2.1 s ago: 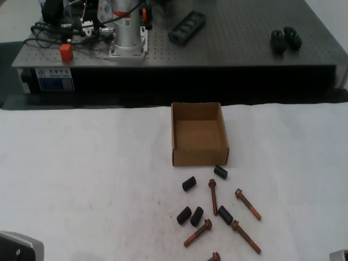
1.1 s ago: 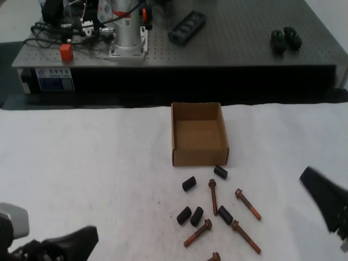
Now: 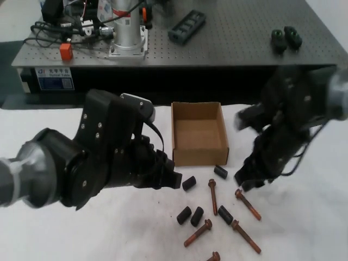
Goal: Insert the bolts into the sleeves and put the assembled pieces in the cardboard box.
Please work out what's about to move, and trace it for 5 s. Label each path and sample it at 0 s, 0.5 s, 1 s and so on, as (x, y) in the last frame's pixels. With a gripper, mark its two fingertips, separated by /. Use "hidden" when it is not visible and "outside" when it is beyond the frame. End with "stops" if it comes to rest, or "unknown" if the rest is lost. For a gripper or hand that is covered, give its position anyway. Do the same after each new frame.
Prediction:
copper bolt: (248, 204) (248, 204) (256, 200) (264, 193) (259, 177) (243, 146) (222, 102) (215, 106) (205, 107) (196, 108) (193, 116)
black sleeve: (184, 215) (184, 215) (184, 215) (184, 216) (184, 203) (189, 181) (205, 156) (208, 140) (201, 125) (195, 109) (194, 111)
left gripper: (160, 186)/(166, 165) (158, 196)/(167, 177) (178, 197)/(165, 194) (187, 218)/(177, 210) (188, 212)/(179, 205) (194, 190)/(185, 183) (210, 170)/(207, 159) (213, 155)/(210, 143) (205, 136)/(202, 127) (197, 118)/(194, 110) (193, 108)/(187, 102)
right gripper: (258, 186)/(248, 166) (246, 209)/(253, 200) (252, 201)/(263, 195) (259, 194)/(270, 189) (254, 177)/(261, 170) (238, 144)/(242, 134) (217, 101)/(221, 90) (217, 109)/(220, 97) (239, 143)/(241, 132) (261, 178)/(262, 166) (264, 203)/(267, 192)

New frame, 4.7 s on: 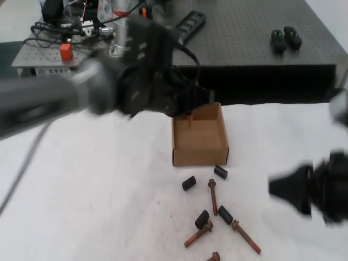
copper bolt: (192, 109) (194, 120) (196, 131) (197, 138) hidden hidden hidden hidden hidden hidden hidden
copper bolt: (246, 236) (246, 236) (246, 236) (247, 236) (249, 238) (264, 239) (285, 239) (303, 240) (310, 241) (310, 241) (281, 193)
black sleeve: (192, 103) (195, 116) (197, 128) (198, 135) hidden hidden hidden hidden hidden hidden hidden
black sleeve: (202, 220) (202, 220) (202, 220) (202, 220) (202, 220) (202, 220) (203, 219) (204, 217) (205, 215) (206, 213) (208, 188)
left gripper: (194, 110)/(190, 103) (193, 106)/(186, 101) (192, 102)/(181, 100) (190, 107)/(176, 104) (186, 140)/(174, 134) (195, 186)/(185, 181) (204, 210)/(194, 205) (207, 218)/(196, 212) (208, 220)/(199, 214) (208, 219)/(201, 215) (212, 196)/(206, 190)
right gripper: (270, 192)/(271, 180) (260, 210)/(264, 200) (251, 228)/(257, 221) (246, 239)/(254, 233) (248, 241)/(256, 236) (262, 241)/(272, 237) (282, 241)/(291, 236) (300, 243)/(306, 236) (308, 244)/(312, 235) (308, 244)/(312, 235) (278, 194)/(282, 185)

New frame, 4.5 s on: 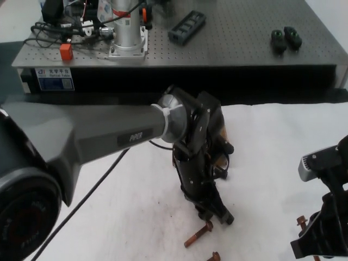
copper bolt: (310, 241) (281, 193) (252, 146) (223, 98) (214, 105) (205, 111) (196, 117) (190, 136) (191, 137) hidden hidden
black sleeve: (206, 213) (208, 188) (210, 163) (213, 138) (207, 129) (202, 121) (197, 113) (191, 130) (192, 132) hidden hidden
left gripper: (208, 219)/(201, 215) (212, 196)/(206, 190) (216, 173)/(211, 164) (219, 150)/(216, 139) (212, 139)/(208, 131) (205, 128)/(200, 122) (198, 117)/(192, 114) (195, 135)/(188, 132) (192, 119)/(182, 117) (197, 157)/(186, 153) (203, 209)/(193, 202)
right gripper: (308, 244)/(312, 235) (278, 194)/(282, 185) (248, 145)/(252, 134) (217, 95)/(222, 83) (234, 134)/(237, 122) (250, 172)/(252, 161) (266, 210)/(266, 200) (258, 236)/(250, 206) (231, 228)/(239, 220) (253, 222)/(263, 216) (288, 216)/(296, 209)

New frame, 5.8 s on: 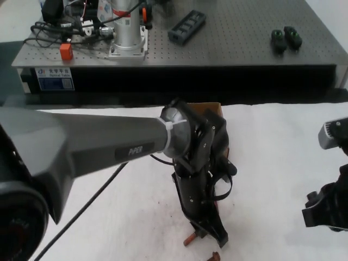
copper bolt: (198, 233) (206, 169) (212, 109) (210, 108) (212, 107) (214, 108) (213, 115) (210, 126) (207, 137) stops
black sleeve: (315, 201) (260, 185) (206, 140) (207, 153) (212, 136) (214, 122) (213, 121) (210, 128) (208, 136) stops
left gripper: (203, 236)/(197, 230) (212, 164)/(206, 158) (218, 101)/(214, 91) (214, 101)/(211, 91) (216, 99)/(213, 89) (223, 96)/(216, 84) (212, 117)/(208, 104) (190, 156)/(193, 140) (168, 194)/(178, 177) (161, 202)/(172, 183) (159, 202)/(168, 183)
right gripper: (310, 212)/(318, 203) (254, 197)/(256, 186) (198, 151)/(201, 140) (200, 163)/(203, 152) (205, 146)/(208, 135) (207, 132)/(210, 121) (207, 124)/(211, 115) (205, 122)/(212, 116) (203, 119)/(213, 117) (206, 144)/(216, 142) (211, 176)/(220, 172)

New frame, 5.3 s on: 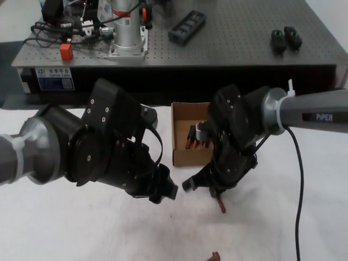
copper bolt: (217, 196) (258, 196) (287, 208) (289, 213) (275, 152) (254, 119) (233, 86) (212, 77) (194, 90) (191, 116) (190, 134)
black sleeve: (189, 184) (189, 184) (189, 184) (192, 176) (203, 141) (211, 127) (218, 112) (210, 93) (194, 82) (193, 110) (191, 127)
left gripper: (157, 202)/(166, 183) (177, 187)/(172, 172) (195, 187)/(184, 175) (193, 184)/(186, 176) (208, 149)/(200, 144) (215, 136)/(209, 128) (223, 122)/(218, 113) (215, 105)/(211, 94) (200, 93)/(195, 84) (195, 115)/(189, 111) (195, 129)/(188, 126)
right gripper: (214, 195)/(222, 190) (254, 194)/(263, 189) (282, 206)/(292, 201) (282, 210)/(290, 204) (268, 145)/(271, 133) (248, 111)/(251, 98) (227, 77)/(231, 62) (226, 71)/(230, 54) (244, 95)/(248, 76) (288, 165)/(289, 154) (283, 201)/(276, 166)

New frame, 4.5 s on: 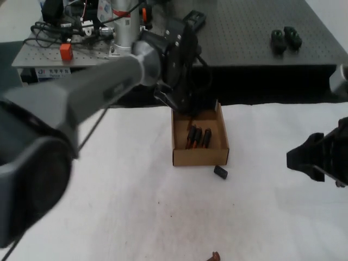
copper bolt: (197, 139) (197, 139) (202, 139) (207, 140) (207, 140) (207, 140) (207, 140) hidden (207, 140) hidden hidden
copper bolt: (207, 139) (207, 139) (209, 139) (215, 141) (215, 141) hidden (215, 141) hidden (215, 141) hidden hidden
copper bolt: (191, 116) (190, 134) (188, 136) (179, 135) (180, 136) (185, 136) (191, 136) (191, 136) (191, 136) hidden hidden
copper bolt: (212, 259) (212, 259) (212, 259) (212, 259) (212, 259) (212, 259) (212, 259) hidden hidden hidden (222, 146)
black sleeve: (198, 135) (198, 135) (203, 136) (207, 139) (207, 139) (207, 139) (207, 139) hidden (207, 139) hidden hidden
black sleeve: (207, 137) (207, 137) (209, 138) (215, 140) (215, 140) hidden (215, 140) hidden (215, 140) hidden hidden
black sleeve: (193, 110) (191, 127) (189, 132) (179, 130) (180, 131) (186, 132) (192, 133) (192, 133) (192, 133) hidden hidden
black sleeve: (221, 172) (221, 172) (221, 172) (221, 173) (221, 174) (228, 177) (267, 189) (306, 217) (299, 223) (258, 209) (216, 194)
left gripper: (195, 115)/(189, 111) (195, 129)/(188, 126) (183, 90)/(171, 86) (145, 113)/(133, 108) (132, 122)/(121, 119) (144, 134)/(133, 131) (195, 203)/(180, 199) (211, 260)/(197, 258) (213, 250)/(203, 249) (221, 196)/(215, 190) (229, 142)/(227, 131)
right gripper: (288, 165)/(289, 154) (283, 201)/(276, 166) (225, 182)/(237, 177) (218, 176)/(228, 170) (216, 182)/(226, 176) (224, 185)/(233, 179) (264, 198)/(273, 192) (299, 228)/(303, 218) (292, 236)/(296, 223) (251, 220)/(255, 208) (210, 205)/(214, 192)

